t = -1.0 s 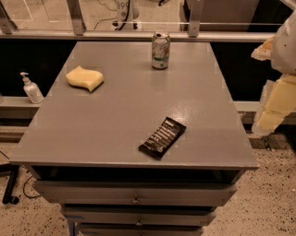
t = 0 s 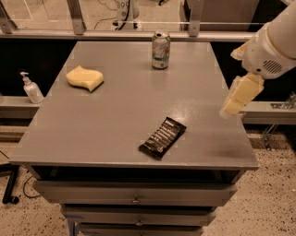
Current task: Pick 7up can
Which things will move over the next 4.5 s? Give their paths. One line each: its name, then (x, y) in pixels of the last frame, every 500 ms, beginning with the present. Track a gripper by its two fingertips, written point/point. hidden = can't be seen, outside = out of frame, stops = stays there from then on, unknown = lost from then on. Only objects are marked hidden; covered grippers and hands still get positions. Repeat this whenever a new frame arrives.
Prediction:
robot gripper: (224, 114)/(232, 54) (205, 98)/(224, 51) (193, 89)/(216, 49) (184, 83)/(210, 49) (175, 77)/(203, 48) (163, 65)/(194, 41) (157, 59)/(188, 36) (153, 56)/(180, 36) (154, 52)/(167, 40) (156, 51)/(168, 39)

